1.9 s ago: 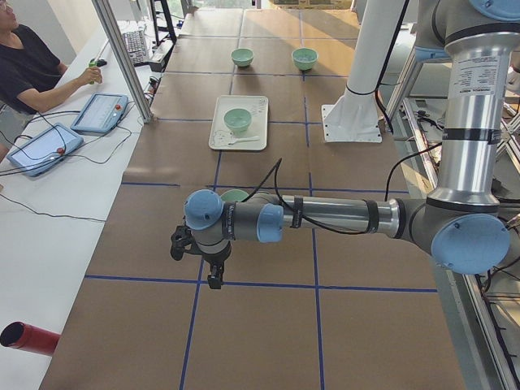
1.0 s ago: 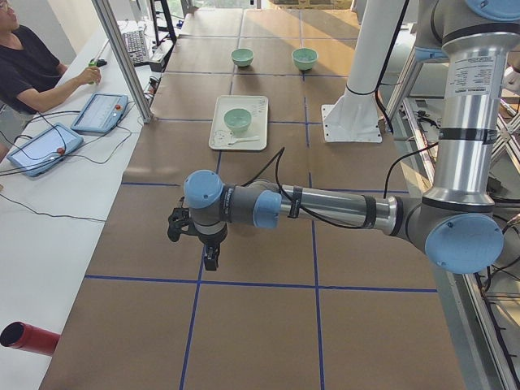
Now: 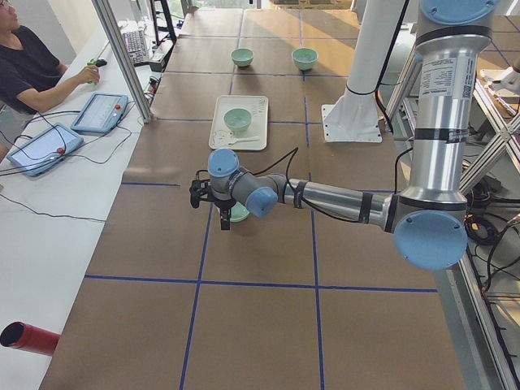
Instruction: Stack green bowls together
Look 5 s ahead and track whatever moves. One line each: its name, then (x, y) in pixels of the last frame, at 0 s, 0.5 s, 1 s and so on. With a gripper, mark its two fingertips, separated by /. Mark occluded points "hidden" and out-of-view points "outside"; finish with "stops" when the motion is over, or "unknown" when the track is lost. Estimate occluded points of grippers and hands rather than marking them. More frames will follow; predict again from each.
green bowl: (234, 205) (234, 205) (234, 205) (234, 202) (233, 198) (228, 179) (222, 158) (215, 137) (221, 127) (230, 119) (234, 117)
robot's left gripper: (226, 227)/(227, 204) (232, 228)/(232, 207) (235, 231)/(234, 212) (234, 226)/(234, 219) (237, 214)/(237, 213) (235, 187)/(235, 186) (224, 162)/(224, 161) (222, 148)/(222, 147) (229, 135)/(228, 135) (234, 127)/(234, 126) (238, 122)/(238, 121)
robot's right gripper: (251, 4)/outside (251, 4)/outside (249, 2)/outside (244, 10)/(245, 5) (240, 16)/(242, 11) (236, 27)/(238, 21) (239, 42)/(241, 37) (242, 51)/(244, 45) (243, 53)/(244, 51) (243, 52)/(243, 51) (239, 47)/(239, 46)

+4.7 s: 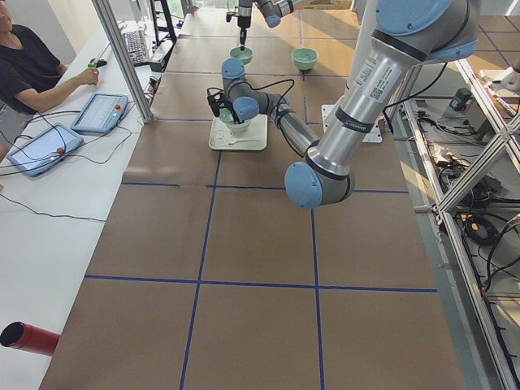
green bowl: (241, 55) (238, 52) (235, 49) (230, 49) (226, 60) (229, 79) (233, 90) (236, 101) (237, 109) stops
robot's left gripper: (236, 124)/(236, 123) (240, 121)/(240, 121) (241, 123)/(241, 123) (239, 127)/(236, 119) (227, 130)/(223, 114) (214, 144)/(214, 126) (200, 162)/(203, 144) (198, 169)/(201, 150) (198, 170)/(201, 151) (198, 172)/(202, 153) (198, 184)/(203, 165)
robot's right gripper: (242, 50)/(242, 50) (238, 45)/(238, 45) (236, 43)/(236, 43) (232, 43)/(232, 43) (226, 53)/(227, 53) (231, 78)/(231, 77) (235, 92)/(235, 92) (235, 98)/(235, 98) (237, 102)/(237, 101) (231, 98)/(234, 91) (226, 68)/(227, 62)

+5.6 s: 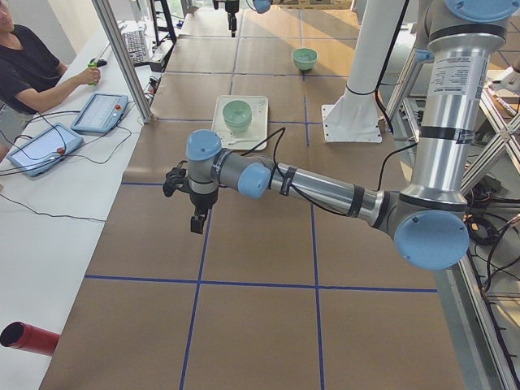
robot's left gripper: (199, 232)/(208, 210) (211, 267)/(220, 241) (223, 277)/(230, 250) (225, 279)/(231, 250) stops
robot's right gripper: (233, 38)/(231, 31) (245, 23)/(242, 16) (248, 15)/(247, 8) (251, 5)/outside (254, 1)/outside stops

